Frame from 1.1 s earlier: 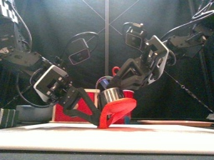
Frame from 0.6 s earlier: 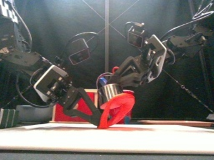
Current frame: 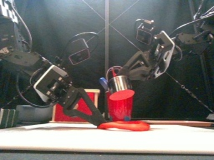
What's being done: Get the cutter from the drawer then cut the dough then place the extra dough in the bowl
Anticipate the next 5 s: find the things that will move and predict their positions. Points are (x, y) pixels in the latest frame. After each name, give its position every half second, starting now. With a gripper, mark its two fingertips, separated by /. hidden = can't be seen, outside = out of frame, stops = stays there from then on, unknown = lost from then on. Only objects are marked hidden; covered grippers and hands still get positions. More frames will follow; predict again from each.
round metal cutter with handle: (119, 85) (151, 102) (155, 106) (158, 111) (160, 113) stops
red dough ring: (124, 126) (124, 125) (123, 126) (123, 126) (122, 126) (122, 126) (122, 126) (106, 113) (77, 91) (48, 69) (42, 80)
red dough disc: (122, 95) (156, 113) hidden hidden hidden hidden hidden hidden hidden hidden hidden
robot's left gripper: (97, 115)/(97, 115) (101, 103)/(101, 100) (102, 95)/(103, 90) (103, 94)/(106, 88) (109, 110)/(111, 108) (110, 116)/(111, 115) (111, 118)/(112, 118) (100, 87)/(99, 84) (65, 57)/(62, 51) (48, 62)/(48, 58) (38, 79)/(40, 76)
robot's right gripper: (126, 71)/(126, 76) (151, 89)/(149, 92) (154, 87)/(149, 96) (153, 81)/(147, 91) (156, 83)/(149, 93) (157, 84)/(150, 94) (157, 84)/(150, 94) (158, 86)/(151, 95) (158, 87)/(152, 96) (158, 87)/(151, 96) (156, 86)/(150, 95)

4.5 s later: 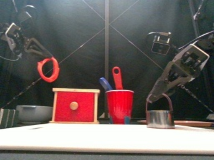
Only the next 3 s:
red dough ring: (48, 69) (42, 80) (36, 91) (36, 98) (36, 99) stops
robot's left gripper: (48, 62)/(48, 58) (38, 79)/(40, 76) (37, 81)/(38, 78) (40, 83)/(38, 83) (40, 82)/(37, 84) (41, 81)/(36, 85) (41, 80)/(35, 85)
robot's right gripper: (158, 87)/(151, 96) (156, 86)/(150, 95) (154, 83)/(147, 93) (153, 82)/(147, 92) (153, 84)/(147, 93) (152, 85)/(146, 94) (151, 86)/(145, 95)

